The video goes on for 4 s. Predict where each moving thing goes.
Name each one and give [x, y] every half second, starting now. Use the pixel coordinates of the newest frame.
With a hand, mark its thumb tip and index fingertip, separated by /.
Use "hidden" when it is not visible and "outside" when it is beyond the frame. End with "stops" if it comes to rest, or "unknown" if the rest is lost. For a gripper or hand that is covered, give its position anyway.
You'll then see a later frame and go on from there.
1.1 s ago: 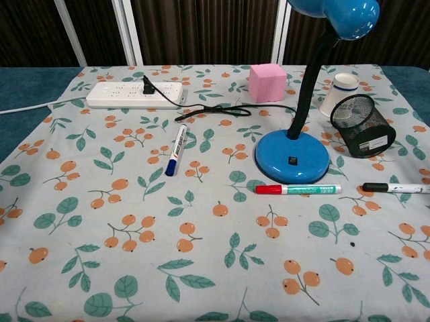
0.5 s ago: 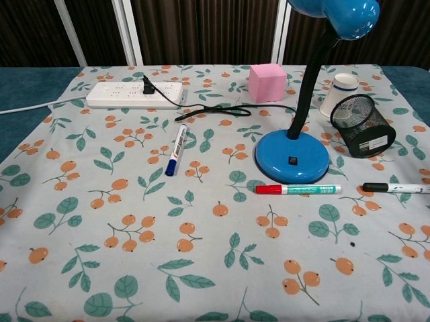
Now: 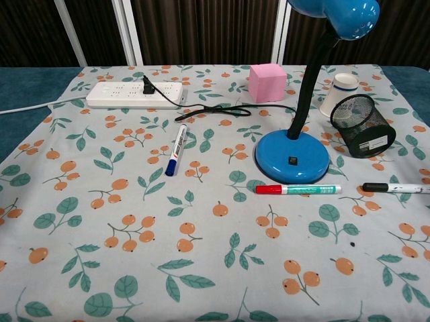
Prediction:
five-fingered robot hand: outside outside [391, 168]/[351, 140] [343, 173]/[302, 152] [333, 172]/[292, 157] [332, 174]/[291, 160] [334, 174]/[294, 160] outside outside

